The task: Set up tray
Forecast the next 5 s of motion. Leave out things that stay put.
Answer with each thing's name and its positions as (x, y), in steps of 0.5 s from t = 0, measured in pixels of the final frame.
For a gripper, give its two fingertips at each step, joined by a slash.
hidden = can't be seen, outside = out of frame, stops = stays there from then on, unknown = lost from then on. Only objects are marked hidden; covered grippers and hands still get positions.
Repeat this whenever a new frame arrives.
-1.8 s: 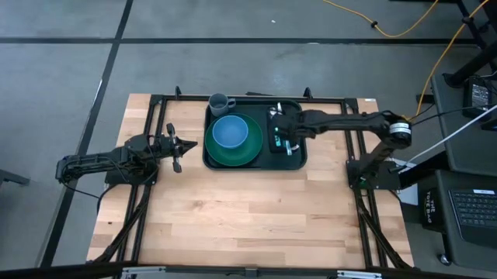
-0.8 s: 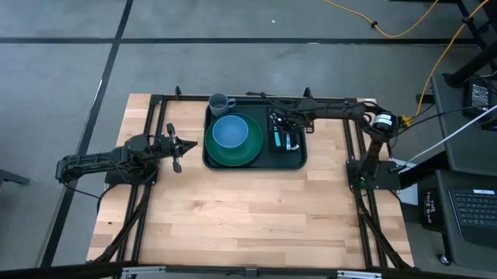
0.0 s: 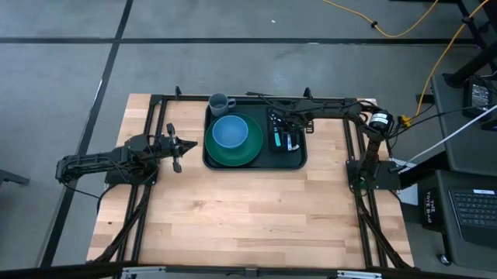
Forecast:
robot's right gripper: (288, 132)/(289, 132) (287, 131)/(290, 131) (288, 130)/(290, 130) (287, 130)/(289, 130) (287, 130)/(290, 130) (287, 129)/(290, 129) (287, 129)/(290, 129) (287, 127)/(292, 127) (298, 123)/(298, 123) (286, 145)/(286, 145) (295, 154)/(295, 154)

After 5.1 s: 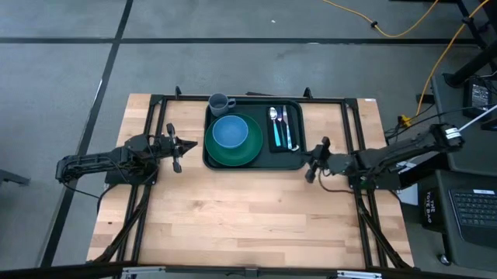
robot's right gripper: (297, 153)/(297, 153) (302, 150)/(302, 150) (306, 151)/(306, 151) (306, 156)/(306, 155) (306, 156)/(306, 155) (307, 162)/(307, 160) (313, 171)/(313, 169) stops

